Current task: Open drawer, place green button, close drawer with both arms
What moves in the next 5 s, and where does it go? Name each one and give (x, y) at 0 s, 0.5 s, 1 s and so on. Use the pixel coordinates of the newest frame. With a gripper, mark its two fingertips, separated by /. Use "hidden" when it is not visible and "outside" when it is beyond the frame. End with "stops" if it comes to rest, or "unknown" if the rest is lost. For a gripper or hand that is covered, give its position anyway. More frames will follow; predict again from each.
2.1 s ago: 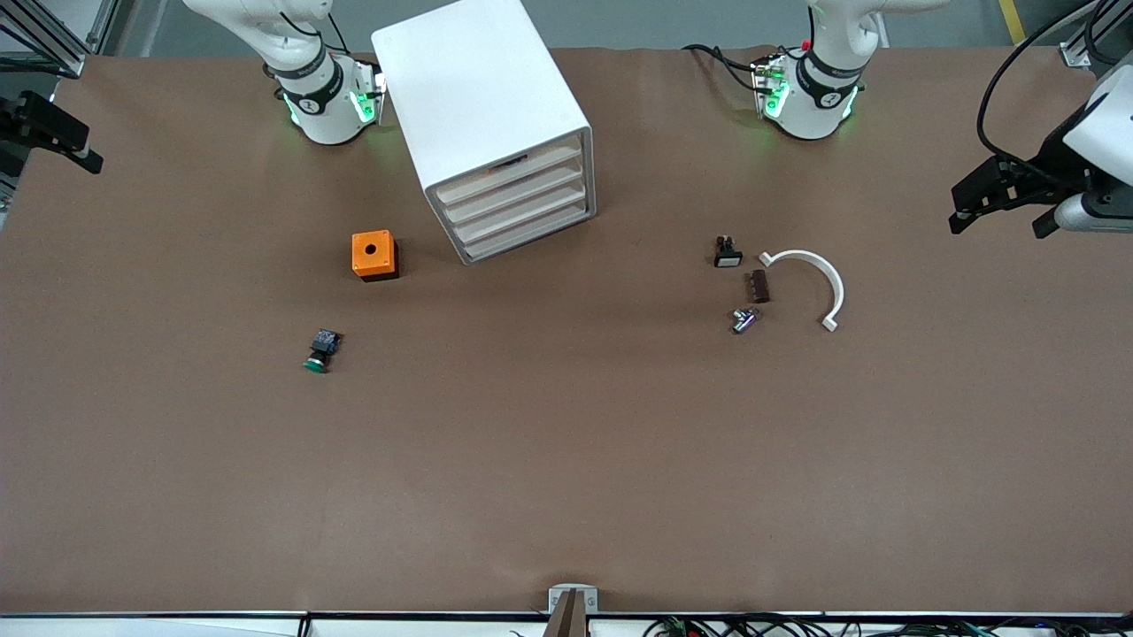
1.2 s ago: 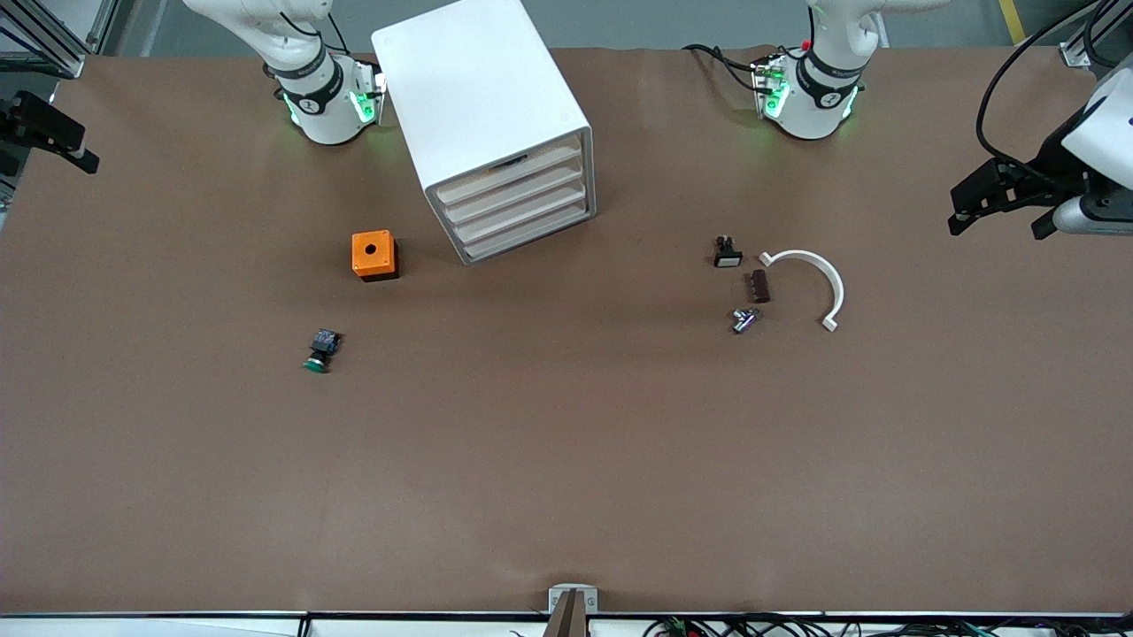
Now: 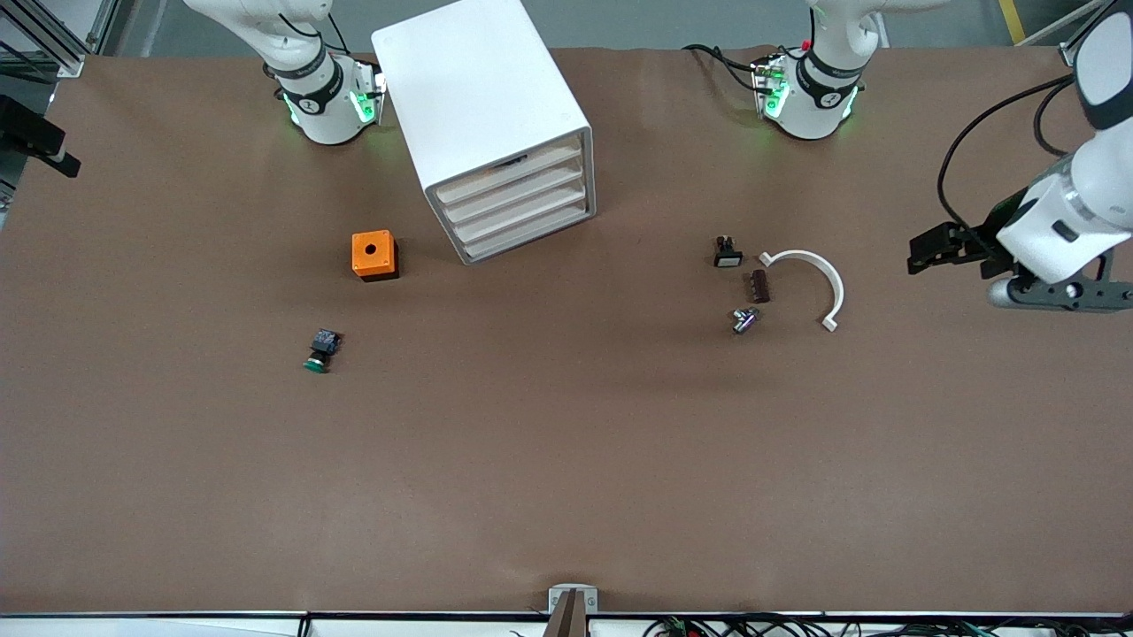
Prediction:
robot's left gripper: (911, 269)/(979, 273) (848, 289)/(907, 292) (783, 295)/(838, 292) (723, 313)/(774, 298) (680, 323)/(726, 301) (641, 314)/(676, 281) (602, 296)/(621, 251) (572, 286)/(577, 243) (561, 266)/(563, 227) (562, 243)/(565, 209) (565, 227)/(567, 206)
robot's right gripper: (0, 171)/(76, 172) (37, 218)/(105, 220) (39, 255)/(102, 261) (55, 264)/(117, 273) (125, 302)/(178, 315) (200, 323)/(247, 339) (260, 339)/(303, 356) (283, 347)/(322, 365) (293, 341)/(330, 359) (299, 339)/(336, 357) (311, 332)/(347, 351)

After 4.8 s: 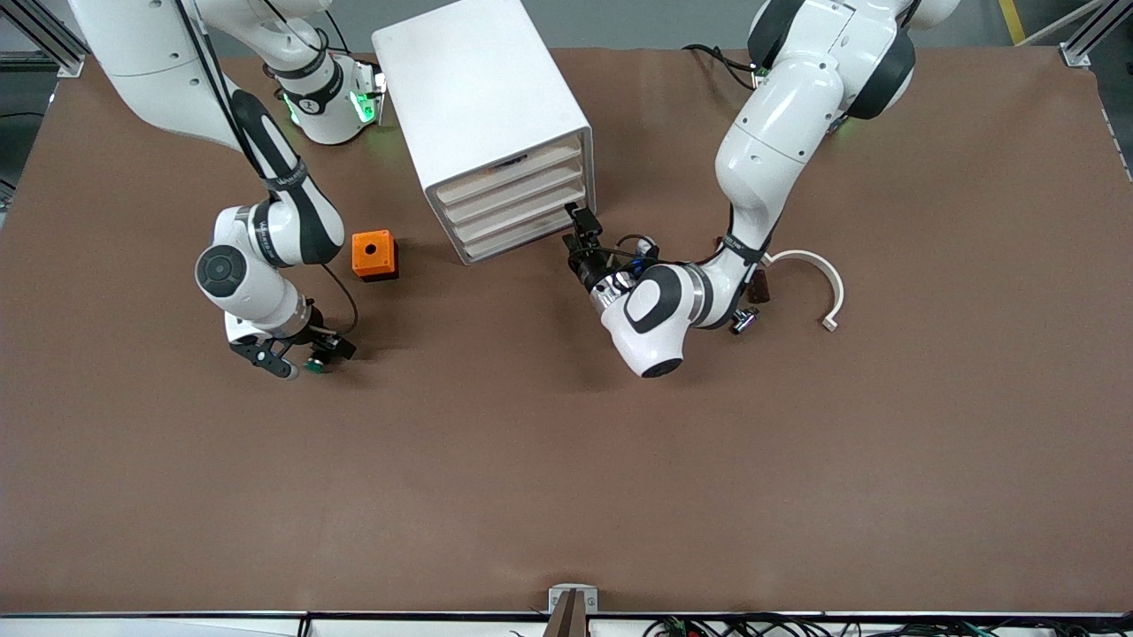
green push button: (320, 352) (318, 353) (313, 357) (292, 356) (276, 342) (276, 327) (301, 324) (374, 328) (446, 315) (487, 294) (512, 273)
white cabinet drawer: (496, 170) (496, 170) (496, 170) (496, 170) (496, 170) (500, 180) (512, 202) (522, 222) stops
robot's left gripper: (565, 234)/(567, 204) (564, 219)/(565, 201) (561, 206)/(563, 189) (558, 194)/(558, 181) (557, 186)/(557, 182) (559, 192)/(559, 188) (574, 223)/(574, 218) (583, 240)/(583, 236) (585, 246)/(585, 240) (580, 268)/(582, 242) (571, 288)/(579, 257)
robot's right gripper: (310, 335)/(346, 354) (315, 327)/(344, 342) (316, 327)/(331, 335) (295, 333)/(311, 341) (284, 310)/(299, 320) (284, 296)/(298, 310) (322, 294)/(333, 310) (399, 308)/(407, 326) (474, 297)/(481, 315) (511, 269)/(520, 285) (531, 251)/(539, 268)

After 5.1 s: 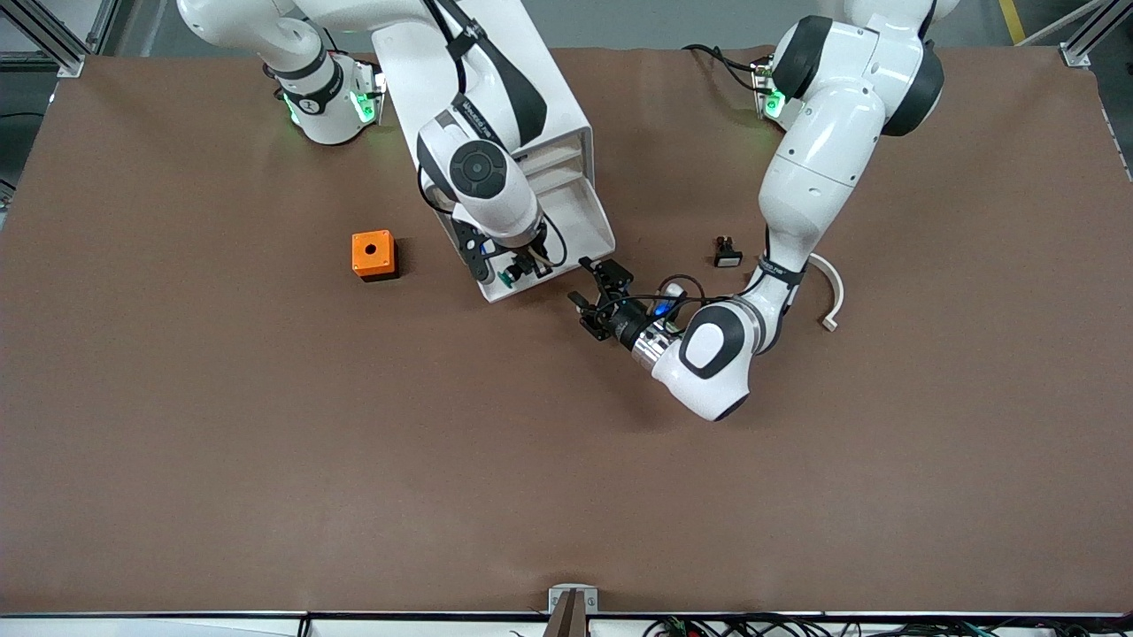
green push button: (517, 269) (524, 267) (531, 265) (537, 263) (539, 261) (544, 257) (545, 255) (545, 255) hidden hidden hidden
robot's left gripper: (570, 291)/(580, 259) (562, 301)/(585, 262) (558, 317)/(587, 277) (562, 339)/(595, 305) (564, 355)/(603, 330) (569, 369)/(613, 349) (563, 361)/(610, 347) (543, 339)/(590, 329) (528, 322)/(575, 314) (519, 300)/(565, 293) (512, 280)/(557, 270)
robot's right gripper: (537, 246)/(544, 263) (551, 234)/(557, 252) (555, 242)/(561, 259) (558, 241)/(564, 258) (561, 237)/(566, 255) (569, 217)/(583, 258) (546, 217)/(577, 255) (467, 241)/(515, 270) (307, 266)/(367, 284) (183, 284)/(245, 287) (57, 244)/(123, 244)

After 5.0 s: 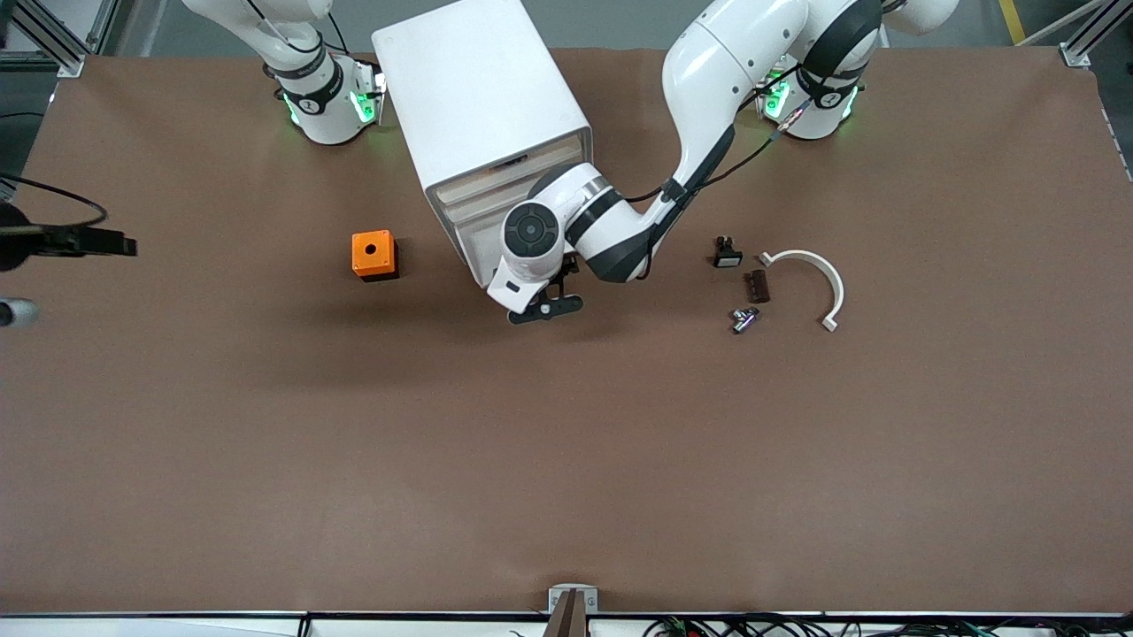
white cabinet drawer: (515, 211) (506, 190) (497, 173) stops
robot's left gripper: (513, 282)/(557, 271) (505, 266)/(547, 249) (498, 244)/(539, 227) (494, 236)/(534, 217) (496, 244)/(537, 224) (538, 288)/(583, 263) (672, 301)/(726, 276) (829, 278)/(887, 263) (855, 259)/(914, 243) (940, 256)/(1000, 241) (955, 253)/(1017, 240)
robot's right gripper: (64, 247)/(130, 246) (0, 228)/(70, 230) outside/(58, 208) (2, 210)/(80, 207) (2, 189)/(81, 186) outside/(64, 195) outside/(57, 178) outside/(72, 174) outside/(67, 173) outside/(62, 172) outside/(73, 165)

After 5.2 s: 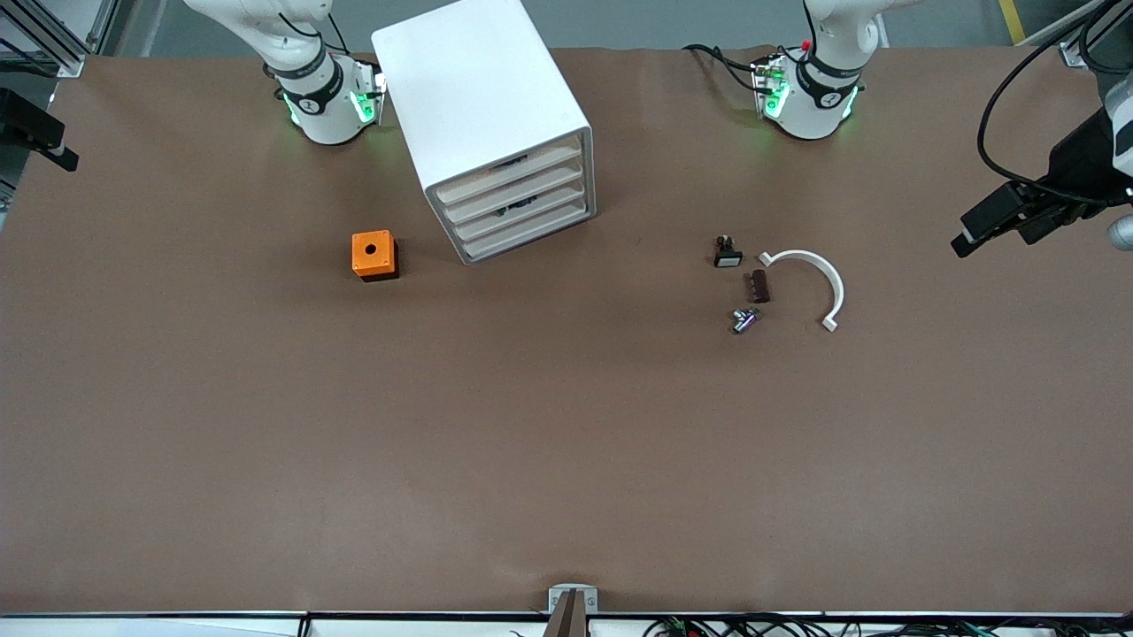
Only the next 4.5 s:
robot's left gripper: (957, 252)/(1020, 240) (963, 252)/(1028, 244) (971, 251)/(1037, 244) (970, 249)/(1035, 242) (968, 248)/(1033, 241) (978, 233)/(1050, 228) (967, 230)/(1042, 231) stops

